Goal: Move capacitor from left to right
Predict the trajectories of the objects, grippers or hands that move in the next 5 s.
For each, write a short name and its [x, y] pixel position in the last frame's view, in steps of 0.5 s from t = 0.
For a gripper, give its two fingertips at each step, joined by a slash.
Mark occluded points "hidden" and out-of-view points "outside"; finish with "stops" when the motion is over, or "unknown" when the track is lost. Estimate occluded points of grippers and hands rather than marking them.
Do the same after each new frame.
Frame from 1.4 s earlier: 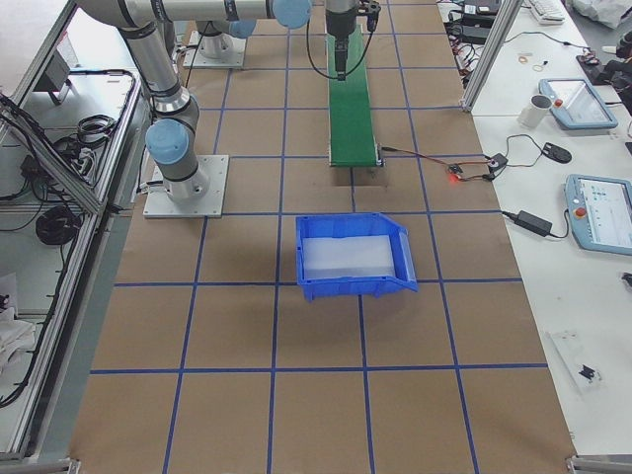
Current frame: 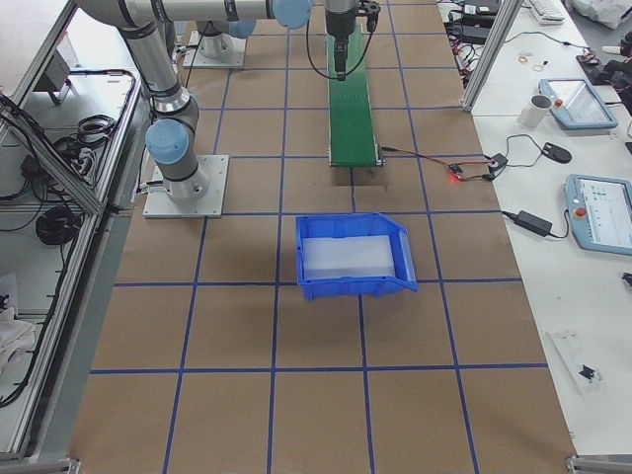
robot's left gripper: outside outside outside outside outside outside outside outside outside outside [351, 11]/[352, 16]

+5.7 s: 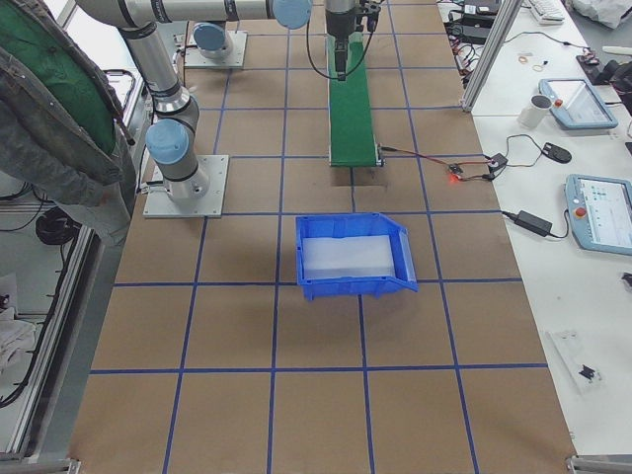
small dark capacitor: hidden hidden [350, 39] [350, 40] [350, 44] [351, 48] [351, 52] [351, 57] hidden hidden hidden
robot's left gripper: [355, 29]/[354, 33] [353, 31]/[353, 35] [348, 36]/[347, 40] [348, 32]/[348, 39] [359, 3]/[359, 15] outside outside outside/[348, 2] outside outside outside
robot's right gripper: [344, 62]/[342, 80] [344, 62]/[342, 81] [344, 62]/[342, 81] [344, 62]/[342, 81] [344, 62]/[342, 81] [344, 62]/[342, 81] [343, 64]/[344, 83] [345, 72]/[346, 92] [354, 83]/[356, 104] [359, 91]/[361, 113] [362, 93]/[364, 115]

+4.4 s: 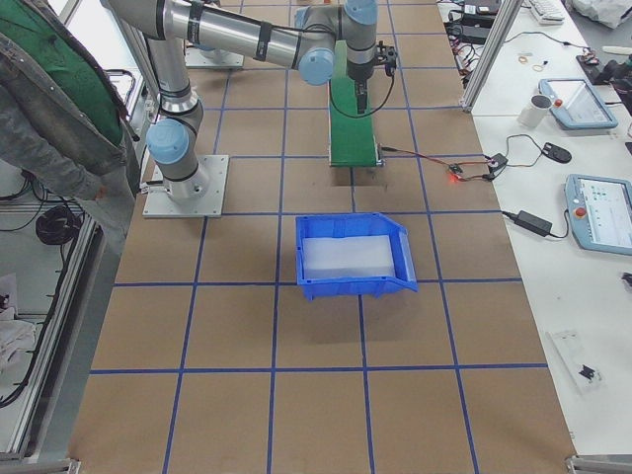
small dark capacitor: hidden hidden hidden hidden [355, 90] hidden hidden hidden [357, 118] [358, 123] [359, 130]
robot's right gripper: [359, 91]/[361, 112] [362, 93]/[363, 115] [365, 99]/[367, 121] [366, 103]/[367, 125] [364, 101]/[366, 124] [361, 105]/[362, 127] [359, 109]/[361, 131] [359, 109]/[361, 131] [359, 110]/[360, 132] [358, 113]/[359, 134] [360, 118]/[361, 138]

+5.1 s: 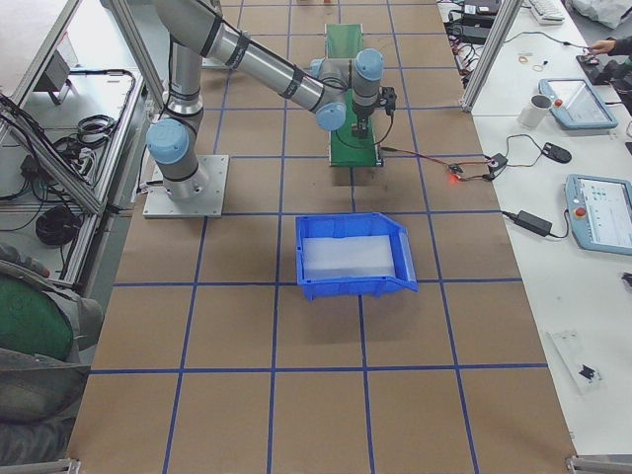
small dark capacitor: [359, 130] [362, 128] [364, 126] [362, 136] [357, 157] [347, 196] [342, 229] [348, 240] [353, 250] stops
robot's right gripper: [360, 119]/[361, 138] [359, 127]/[359, 136] [364, 127]/[365, 134] [365, 125]/[366, 132] [357, 154]/[358, 162] [340, 199]/[342, 209] [341, 231]/[342, 241] [349, 243]/[351, 253] [353, 247]/[354, 257] [358, 250]/[360, 261] [363, 230]/[367, 259]

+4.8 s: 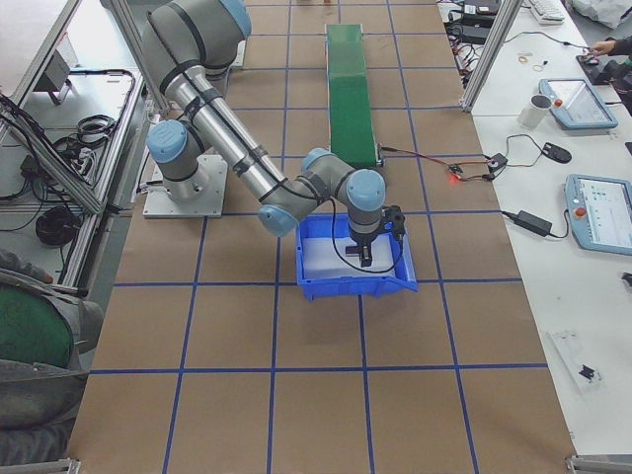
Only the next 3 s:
robot's right gripper: [362, 241]/[364, 262] [361, 212]/[364, 241] [357, 160]/[358, 187] [362, 102]/[361, 125] [357, 75]/[356, 96] [350, 66]/[349, 87] [347, 68]/[346, 88]

